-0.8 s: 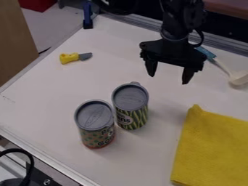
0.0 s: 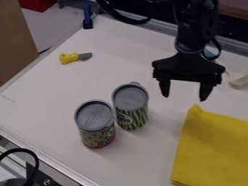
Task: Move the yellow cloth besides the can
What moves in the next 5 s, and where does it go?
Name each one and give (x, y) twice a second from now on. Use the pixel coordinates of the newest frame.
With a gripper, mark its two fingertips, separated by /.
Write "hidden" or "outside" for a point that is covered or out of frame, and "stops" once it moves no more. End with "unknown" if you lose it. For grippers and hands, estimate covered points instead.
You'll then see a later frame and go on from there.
yellow cloth: (227, 154) (227, 154) (227, 154) (227, 154) (228, 154) (222, 143) (208, 125) (195, 108) (181, 93) (172, 85) (168, 83)
black robot gripper: (165, 97)/(202, 101) (191, 120)/(213, 122) (217, 142)/(224, 143) (221, 156)/(228, 157) (225, 162)/(232, 163) (219, 150)/(226, 151) (206, 132)/(213, 131) (194, 113)/(200, 112) (180, 98)/(186, 96) (172, 88)/(177, 87) (168, 82)/(173, 81)

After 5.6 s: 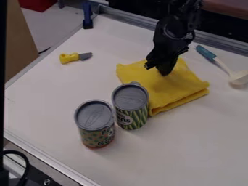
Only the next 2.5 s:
black robot gripper: (163, 75)/(167, 74) (163, 70)/(173, 65) (169, 76)/(192, 70) (187, 99)/(221, 102) (175, 110)/(213, 118) (158, 115)/(197, 124)

